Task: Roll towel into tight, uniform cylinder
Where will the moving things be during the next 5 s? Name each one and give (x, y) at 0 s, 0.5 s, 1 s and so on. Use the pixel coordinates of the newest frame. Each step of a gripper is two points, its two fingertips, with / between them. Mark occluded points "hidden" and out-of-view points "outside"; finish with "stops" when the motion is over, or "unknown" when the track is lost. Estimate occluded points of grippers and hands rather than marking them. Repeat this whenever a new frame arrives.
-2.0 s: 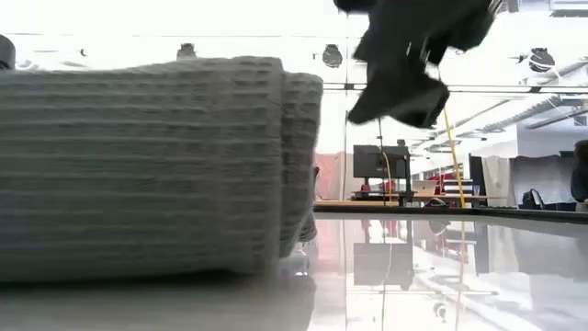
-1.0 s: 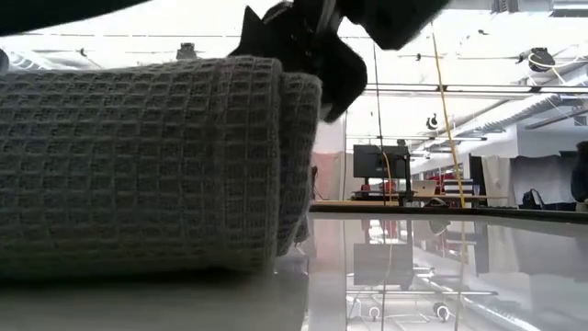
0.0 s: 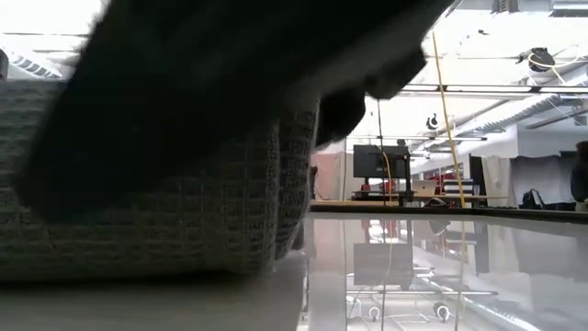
gray waffle-weave towel: (149, 178) (146, 191) (145, 197) (146, 197) (147, 201) (151, 210) (171, 206) (194, 200) (222, 198) stops
robot's left gripper: outside outside outside outside outside outside outside outside (6, 221)/(4, 217) (61, 236)/(61, 234) (75, 234)/(75, 231)
robot's right gripper: (58, 181)/(181, 192) (95, 255)/(166, 253) (126, 270)/(171, 267) (127, 278)/(172, 276) (128, 283)/(172, 281) (143, 284)/(165, 285) (186, 245)/(188, 252) (218, 161)/(218, 188) (332, 142)/(312, 223) (376, 113)/(345, 159) outside/(395, 27)

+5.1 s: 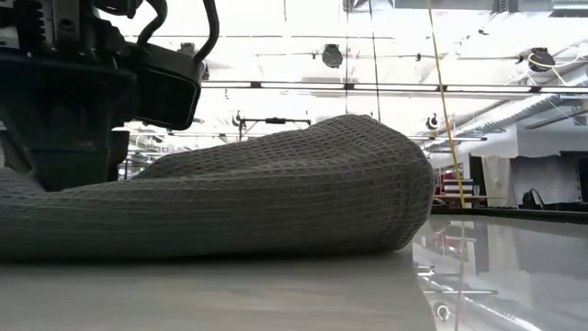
gray waffle-weave towel: (225, 198) (223, 199) (217, 204) (212, 205) (210, 202) (208, 197) (210, 193) (212, 192) (223, 197) (256, 197) (273, 196)
robot's left gripper: (77, 233)/(77, 230) (88, 230)/(88, 227) (87, 231)/(87, 228) (93, 230)/(93, 227) (147, 152)/(153, 125) outside (170, 60)/(150, 11) (180, 105)/(142, 33) (157, 208)/(126, 188) (177, 212)/(175, 209) (189, 203)/(190, 198)
robot's right gripper: outside (350, 69)/(321, 84) (358, 127)/(317, 132) (364, 214)/(321, 204) (361, 247)/(338, 242) (330, 231)/(325, 234) (328, 214)/(326, 222) (335, 213)/(334, 222) (329, 208)/(328, 218) (368, 174)/(354, 215) (402, 46)/(387, 106)

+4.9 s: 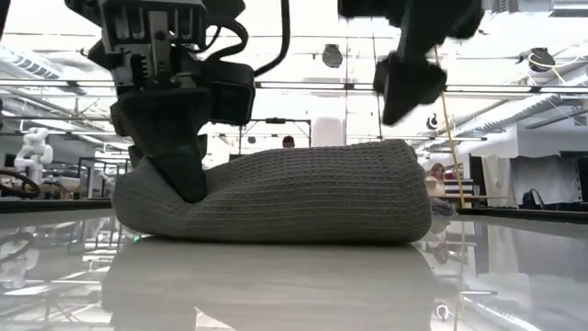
gray waffle-weave towel: (274, 196) (269, 195) (264, 194) (263, 195) (267, 196) (267, 195) (271, 195) (275, 197) (283, 197) (302, 197) (322, 196)
robot's left gripper: (193, 206)/(193, 202) (196, 194)/(197, 189) (189, 197)/(191, 191) (188, 196)/(189, 190) (200, 204)/(202, 197) (146, 169)/(149, 140) (197, 106)/(189, 75) (237, 149)/(237, 117) (224, 193)/(225, 189) (239, 143)/(239, 138) (236, 201)/(237, 197)
robot's right gripper: (414, 67)/(393, 128) (443, 67)/(409, 117) (372, 123)/(355, 133) (356, 158)/(349, 168) (341, 172)/(341, 173) (340, 162)/(340, 163) (362, 195)/(362, 195) (355, 190)/(355, 190) (355, 188)/(355, 189) (428, 114)/(428, 115) (416, 116)/(410, 146)

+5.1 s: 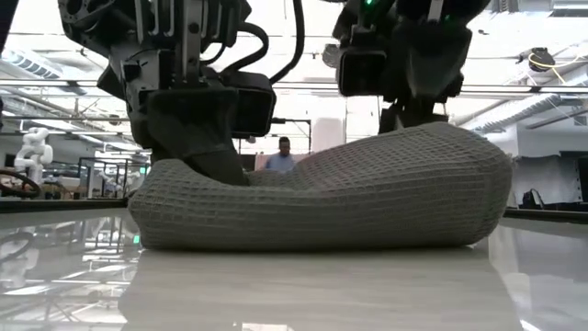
gray waffle-weave towel: (326, 196) (327, 197) (324, 199) (322, 206) (319, 211) (306, 208) (300, 207) (297, 206) (294, 202) (305, 212) (320, 205)
robot's left gripper: (234, 203)/(234, 199) (246, 208)/(247, 204) (234, 214)/(236, 209) (239, 215)/(240, 211) (242, 213)/(244, 208) (225, 162)/(237, 109) (193, 77)/outside (230, 145)/(195, 57) (231, 121)/(139, 86) (221, 218)/(150, 249) (230, 231)/(192, 239)
robot's right gripper: (419, 97)/(411, 136) (443, 76)/(407, 108) (455, 117)/(400, 140) (448, 164)/(395, 176) (450, 229)/(398, 230) (450, 263)/(399, 262) (442, 260)/(396, 262) (442, 257)/(398, 262) (441, 257)/(398, 262) (438, 247)/(397, 256) (473, 85)/(416, 128)

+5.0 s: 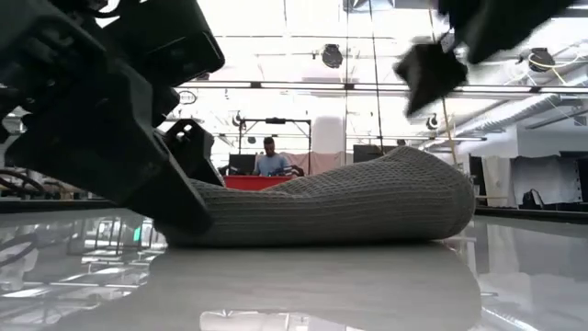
gray waffle-weave towel: (320, 205) (332, 207) (337, 203) (338, 204) (338, 207) (338, 210) (338, 210) (330, 207) (317, 200) (317, 201) (321, 198)
robot's left gripper: (230, 231)/(192, 239) (245, 235)/(222, 223) (249, 241)/(228, 222) (247, 243)/(223, 221) (247, 244)/(223, 223) (246, 246)/(223, 223) (246, 245)/(224, 223) (240, 226)/(234, 189) (223, 127)/(205, 49) (232, 198)/(204, 179) (228, 227)/(222, 215)
robot's right gripper: (473, 85)/(416, 128) (406, 169)/(364, 174) (438, 235)/(390, 220) (493, 131)/(411, 141) (456, 203)/(386, 190) (431, 167)/(378, 164) (441, 220)/(383, 209) (420, 253)/(384, 248) (397, 246)/(387, 247) (390, 244)/(383, 245) (389, 242)/(382, 243)

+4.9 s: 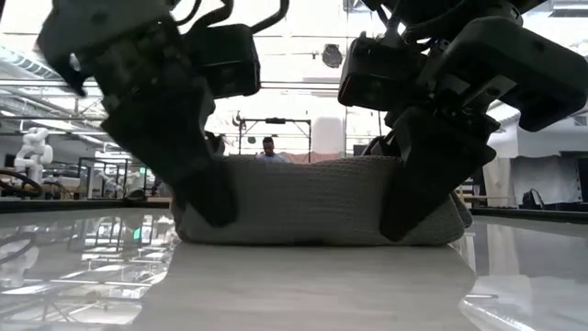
gray waffle-weave towel: (319, 201) (330, 182) (342, 164) (330, 176) (324, 188) (316, 192) (318, 195) stops
robot's left gripper: (232, 229)/(224, 220) (216, 188)/(212, 172) (209, 160)/(207, 137) (191, 202)/(191, 183) (222, 188)/(225, 173) (217, 192)/(220, 179) (226, 192)/(230, 179) (226, 192)/(229, 180) (226, 192)/(230, 179) (227, 192)/(230, 180) (227, 198)/(230, 186)
robot's right gripper: (387, 243)/(380, 244) (451, 200)/(437, 215) (454, 170)/(440, 195) (474, 85)/(438, 156) (473, 75)/(421, 117) (410, 135)/(374, 142) (397, 186)/(366, 179) (387, 193)/(359, 187) (389, 172)/(359, 168) (386, 193)/(357, 182) (383, 241)/(357, 228)

